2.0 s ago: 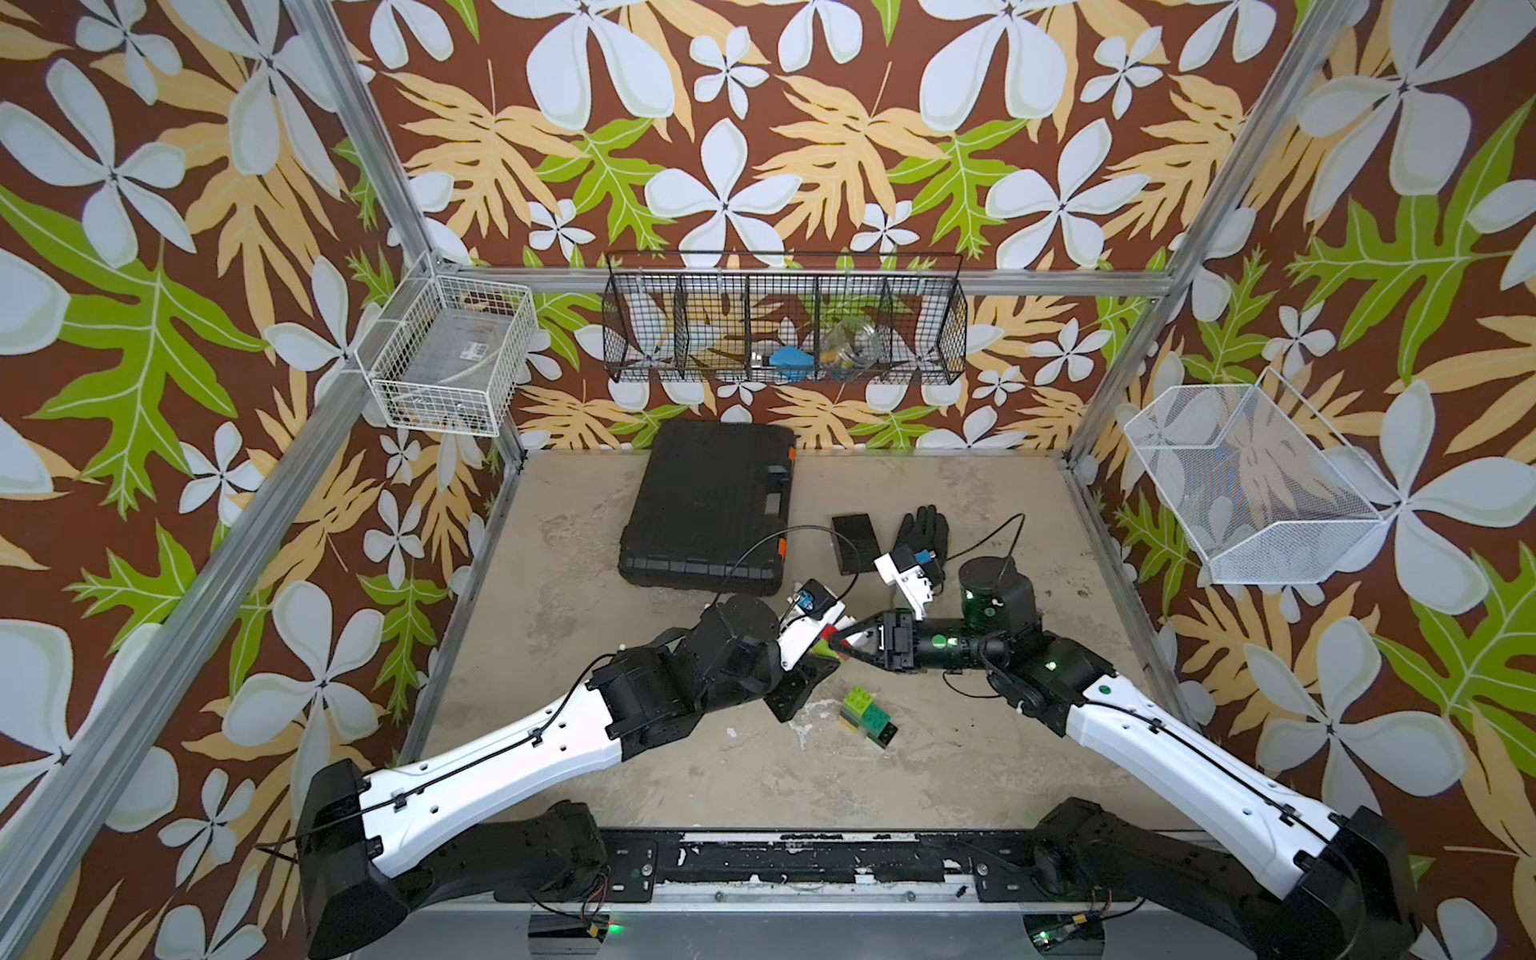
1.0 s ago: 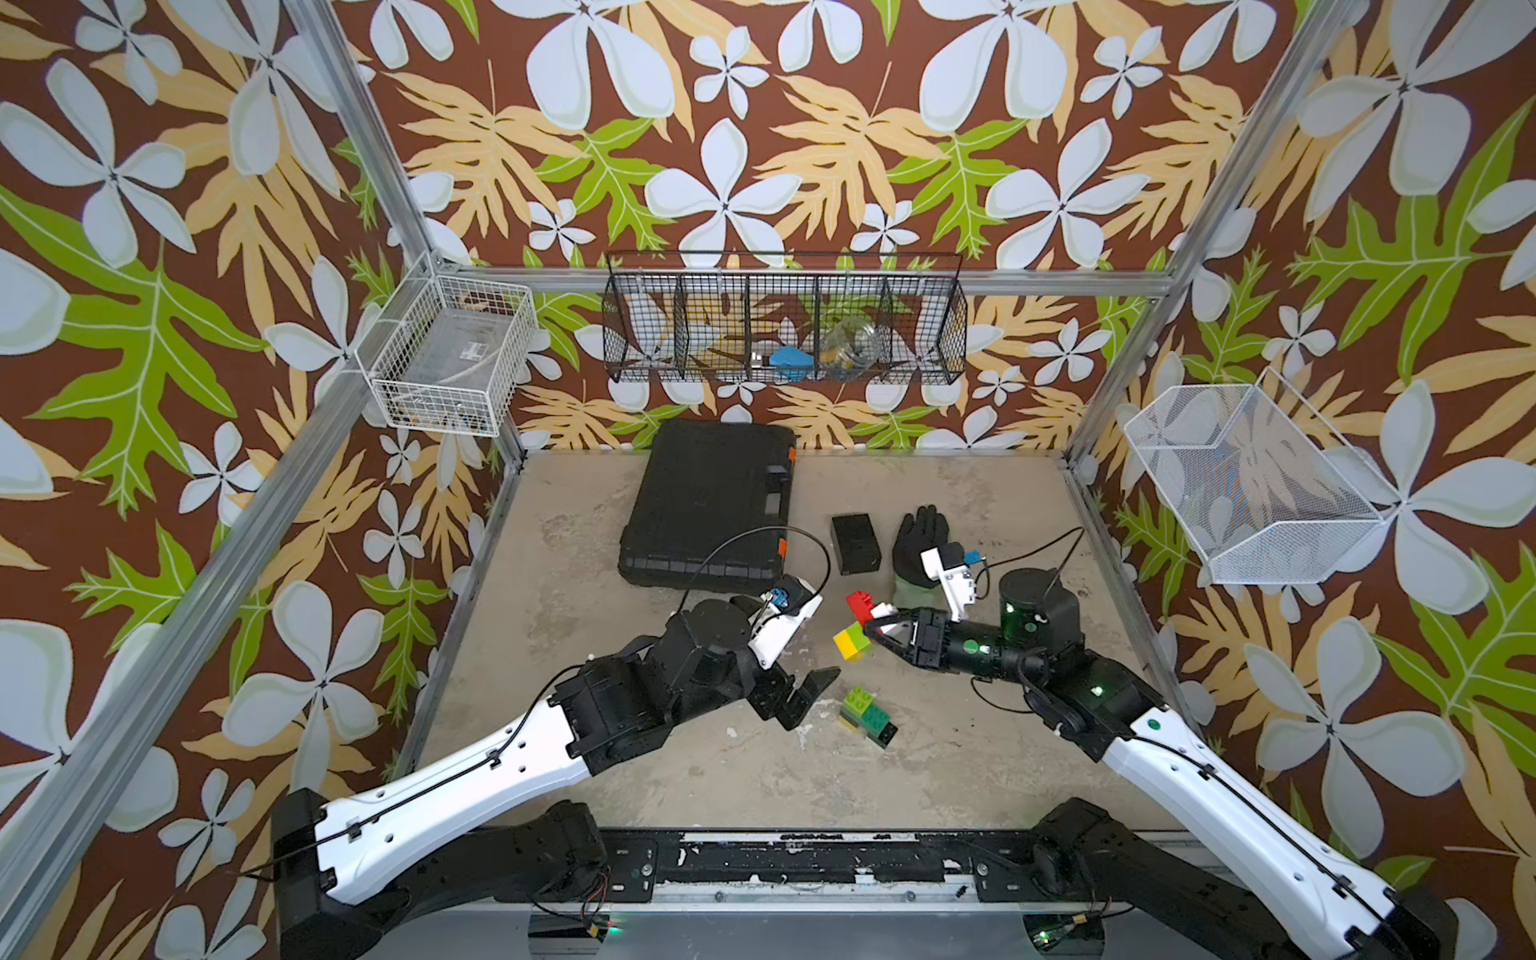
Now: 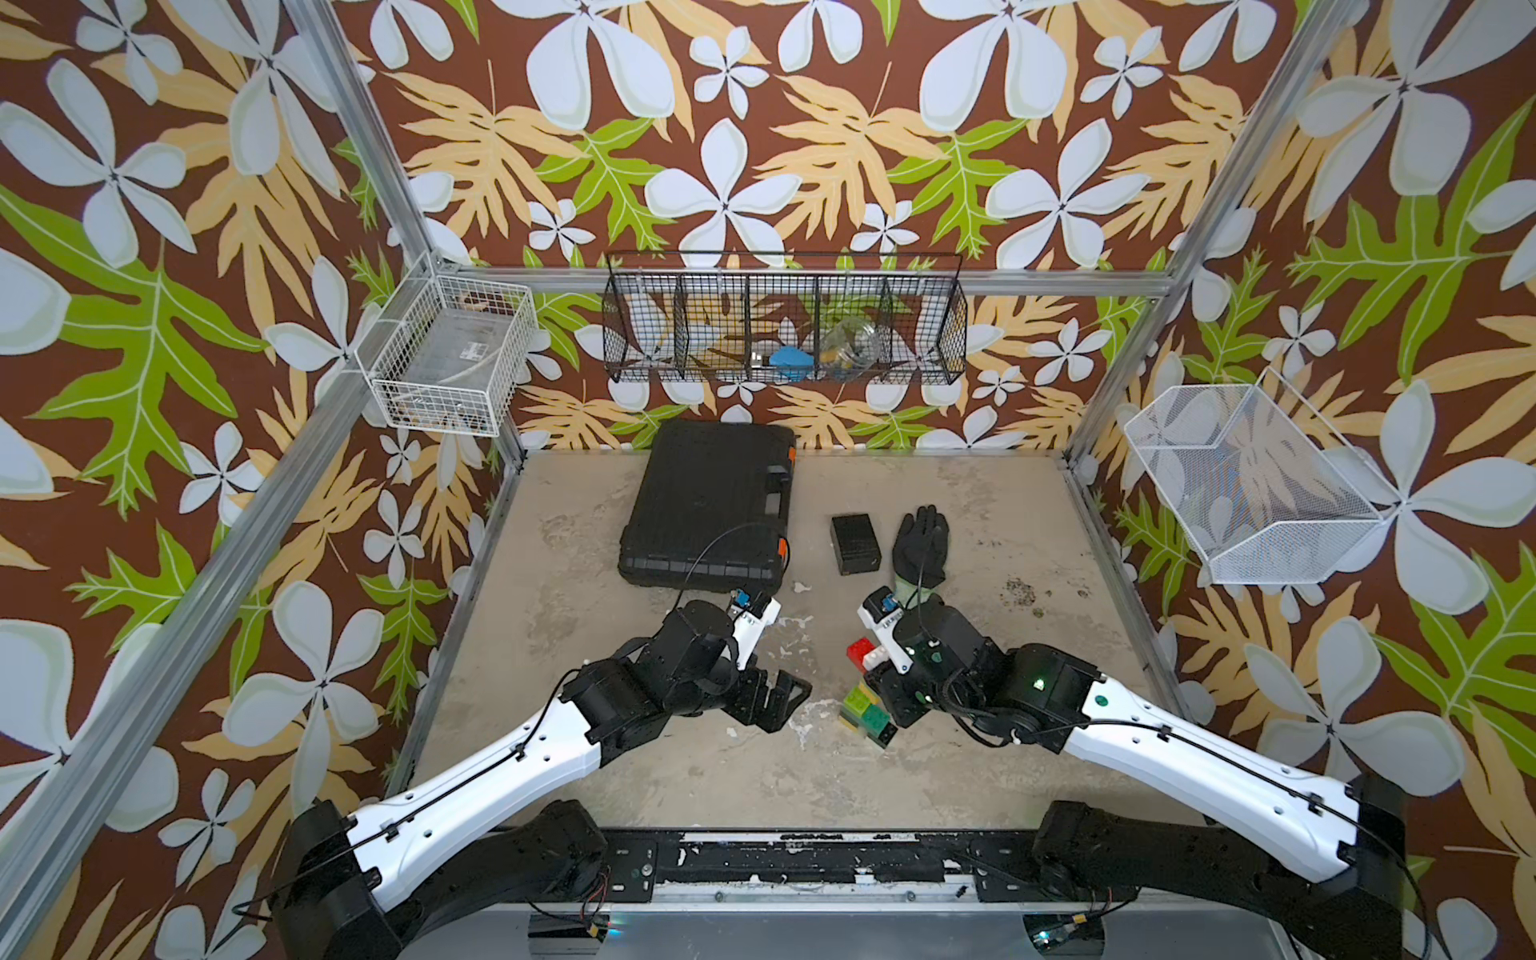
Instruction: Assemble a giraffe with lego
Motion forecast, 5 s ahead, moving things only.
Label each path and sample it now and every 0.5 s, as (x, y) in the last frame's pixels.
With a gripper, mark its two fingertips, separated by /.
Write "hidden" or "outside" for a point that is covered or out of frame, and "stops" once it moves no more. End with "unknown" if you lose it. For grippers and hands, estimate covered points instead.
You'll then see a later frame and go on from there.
robot's right gripper: (866, 679)/(885, 665) (856, 692)/(873, 677) (852, 695)/(868, 680) (849, 690)/(865, 675) (853, 691)/(869, 676) (848, 689)/(864, 673) (840, 686)/(857, 672) (841, 688)/(860, 676) (848, 693)/(867, 683) (857, 713)/(891, 693) (855, 697)/(901, 673)

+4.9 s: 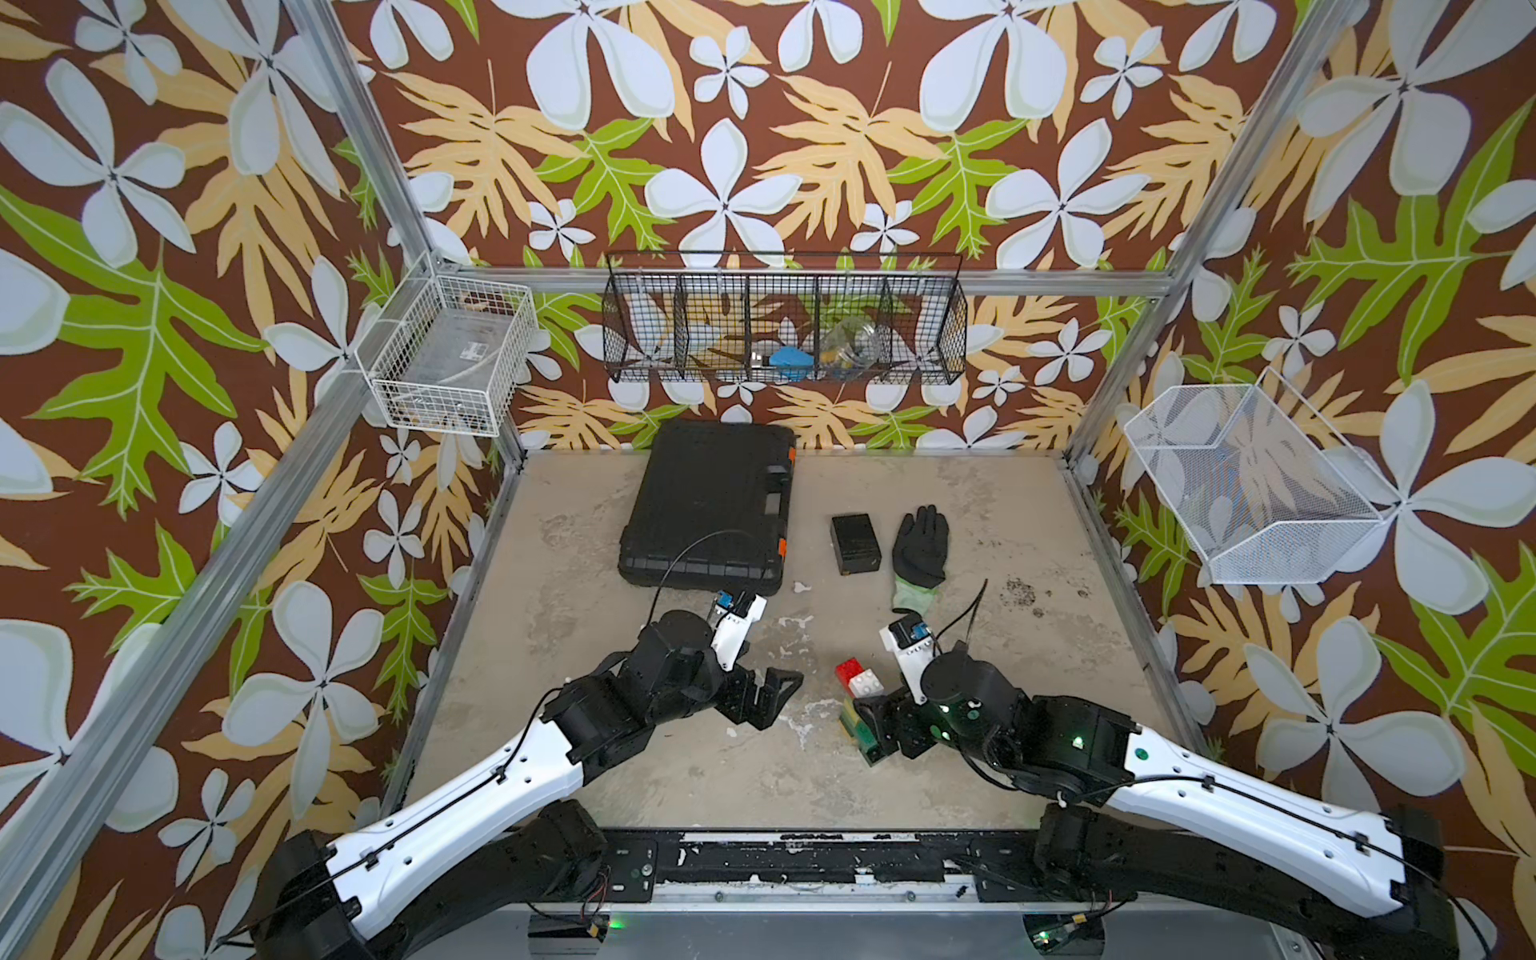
robot's left gripper: (750, 648)/(801, 679) (790, 695)/(836, 740) (783, 691)/(833, 731) (763, 702)/(812, 739) (758, 704)/(807, 741) (754, 705)/(803, 741) (750, 705)/(801, 741) (749, 701)/(800, 737) (771, 698)/(819, 742) (808, 695)/(854, 743) (836, 695)/(874, 736)
robot's right gripper: (855, 704)/(899, 679) (884, 655)/(934, 648) (887, 665)/(935, 661) (855, 701)/(902, 681) (846, 702)/(886, 681) (850, 696)/(871, 684) (843, 696)/(862, 683) (839, 694)/(858, 681) (841, 707)/(886, 677) (875, 694)/(928, 680) (883, 685)/(935, 677)

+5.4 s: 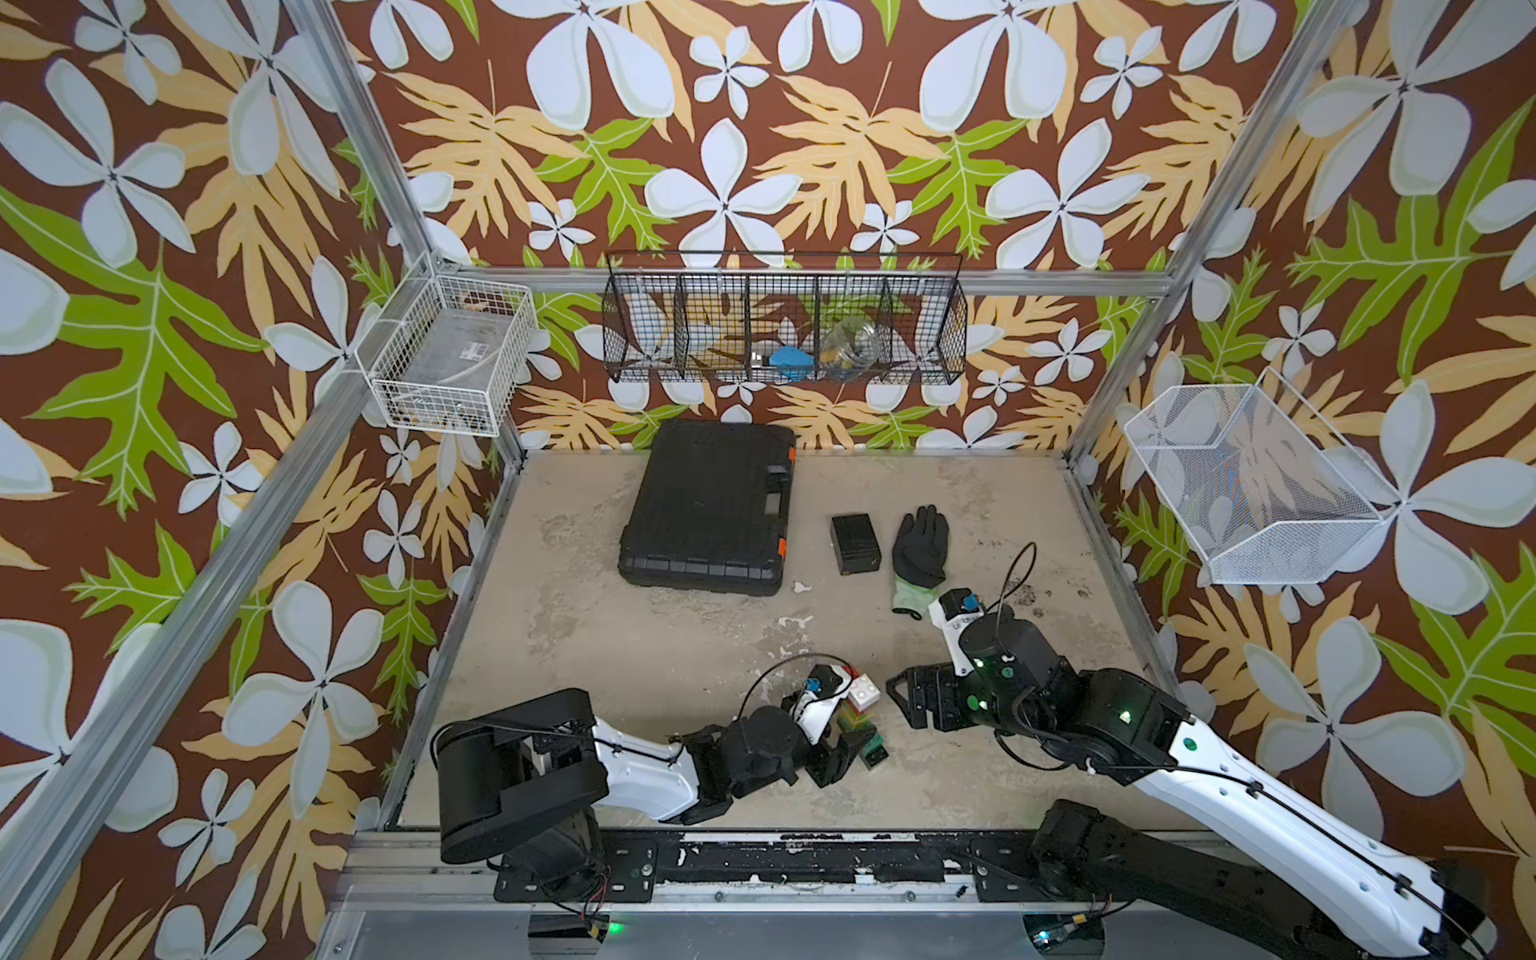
red, white and yellow lego head and neck piece: (854, 694) (862, 689) (862, 677) (837, 684) (799, 698) (787, 708) (781, 718) stops
green and black lego body piece: (864, 739) (881, 746) (874, 728) (826, 729) (770, 745) (756, 761) (751, 770) stops
robot's left gripper: (846, 701)/(873, 730) (855, 701)/(870, 717) (859, 677)/(876, 694) (839, 671)/(856, 690) (785, 694)/(801, 713) (775, 710)/(791, 728) (769, 727)/(784, 744) (765, 708)/(802, 745) (767, 637)/(821, 666) (634, 571)/(698, 559) (579, 600)/(641, 588)
robot's right gripper: (888, 686)/(940, 678) (899, 686)/(953, 679) (907, 674)/(961, 669) (916, 628)/(973, 624) (939, 609)/(996, 606) (942, 602)/(1000, 595) (950, 597)/(1013, 583) (962, 582)/(1031, 559) (940, 593)/(1005, 570) (970, 592)/(1034, 591) (979, 620)/(1040, 620)

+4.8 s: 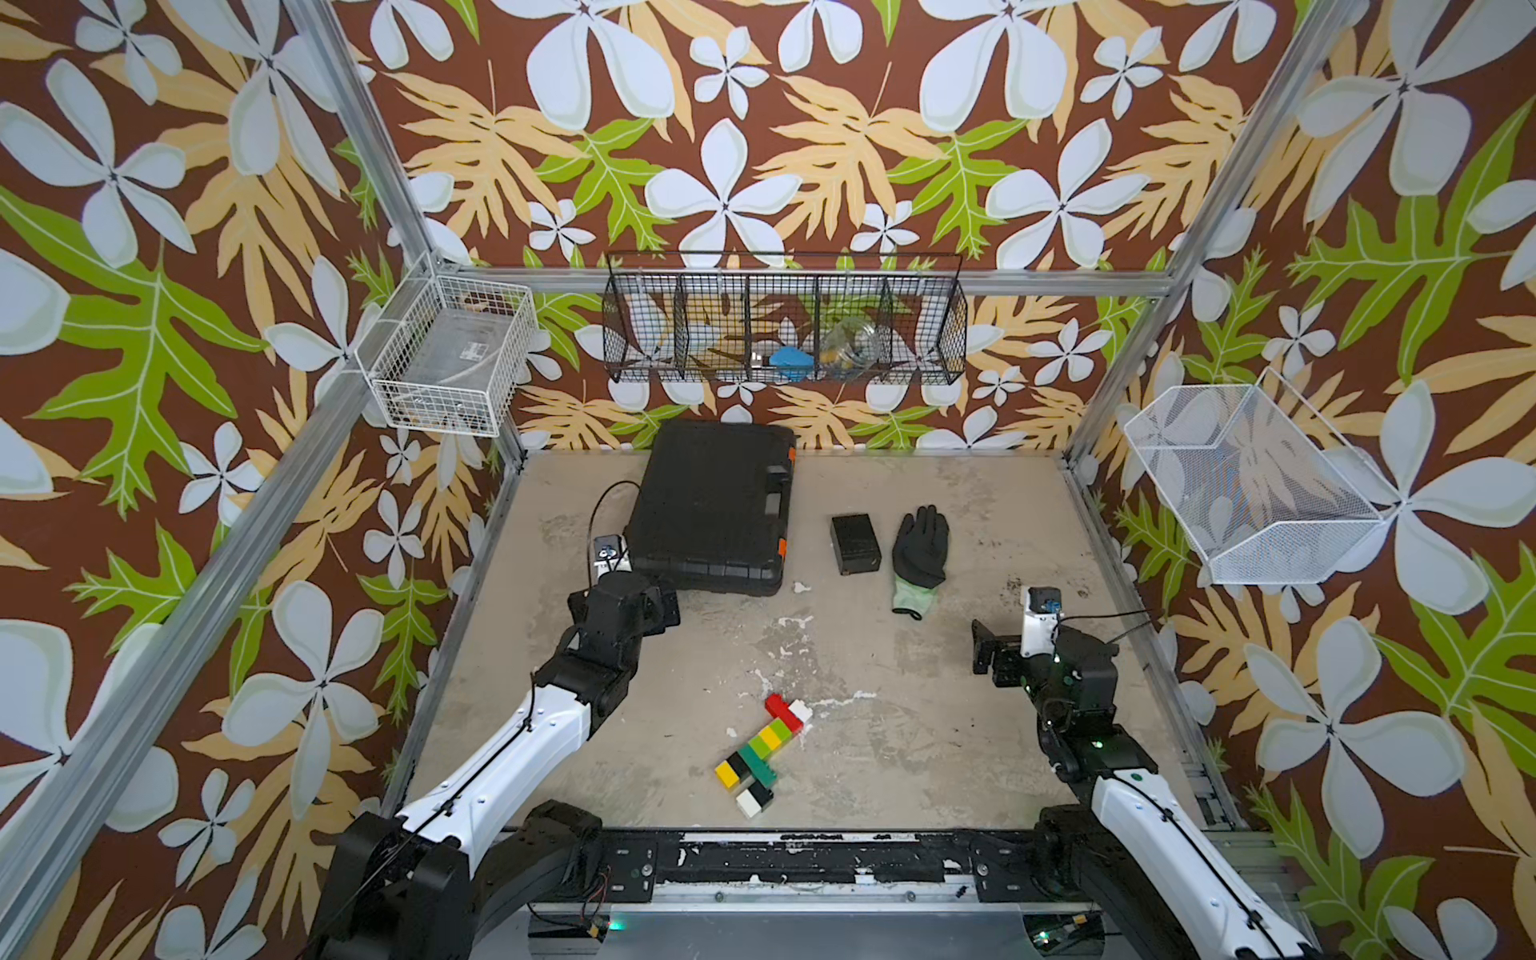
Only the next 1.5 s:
robot's left gripper: (599, 589)/(662, 579) (573, 605)/(634, 593) (561, 597)/(622, 583) (560, 596)/(622, 581)
robot's right gripper: (974, 623)/(1037, 620) (974, 596)/(1034, 594) (967, 583)/(1027, 581) (967, 583)/(1027, 581)

